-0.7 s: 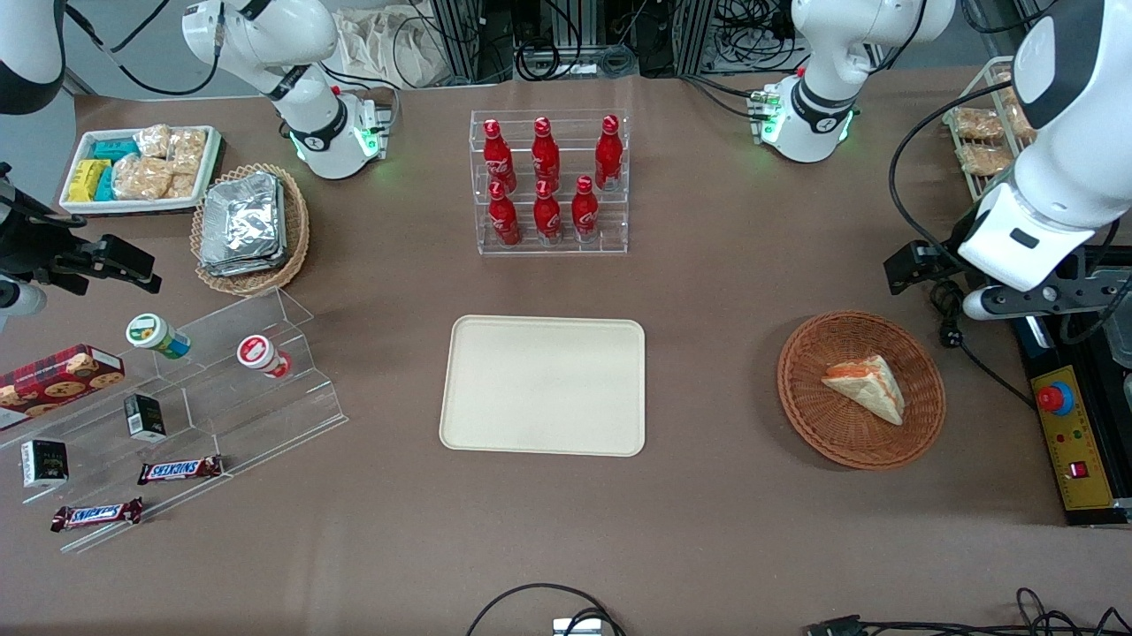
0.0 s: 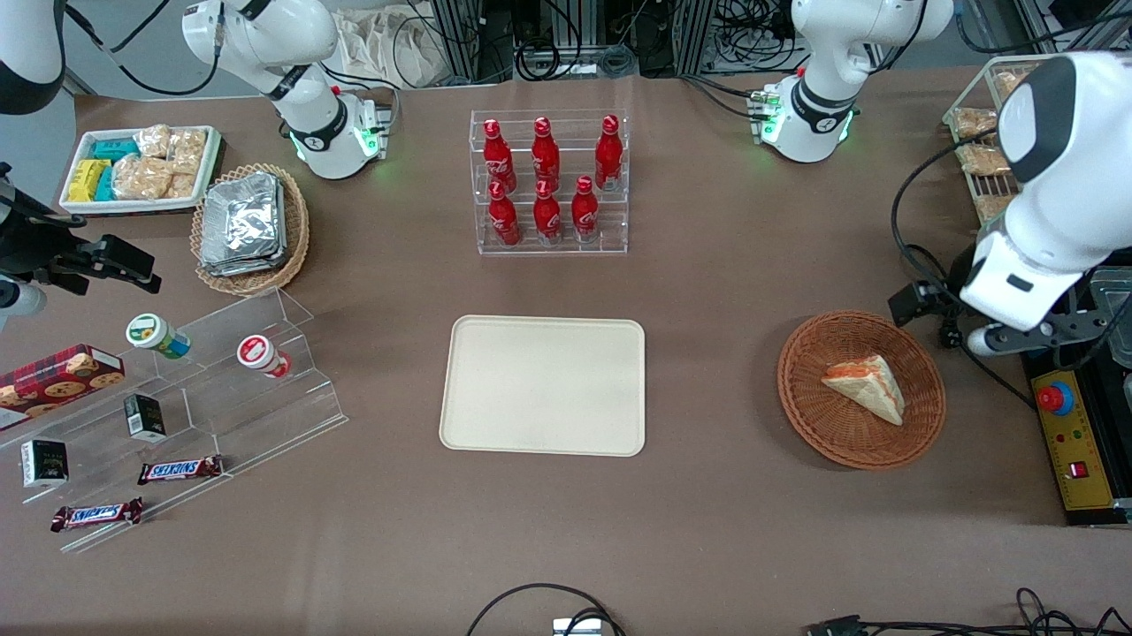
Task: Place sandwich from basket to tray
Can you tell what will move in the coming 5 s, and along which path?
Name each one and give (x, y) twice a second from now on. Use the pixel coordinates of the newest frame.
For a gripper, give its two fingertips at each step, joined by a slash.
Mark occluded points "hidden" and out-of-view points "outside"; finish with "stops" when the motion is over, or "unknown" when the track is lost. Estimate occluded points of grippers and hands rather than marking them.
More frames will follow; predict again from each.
triangular sandwich: (867, 385) (867, 385) (867, 385) (867, 386) (881, 380) (828, 362) (704, 365) (627, 388) stops
gripper: (899, 321)/(963, 309) (879, 379)/(914, 339) (872, 388)/(897, 347) (867, 386)/(882, 361) (883, 367)/(895, 359) (863, 333)/(875, 332) (685, 328)/(695, 329) (628, 363)/(636, 363) (621, 366)/(629, 366) (605, 374)/(637, 375) (596, 382)/(649, 380)

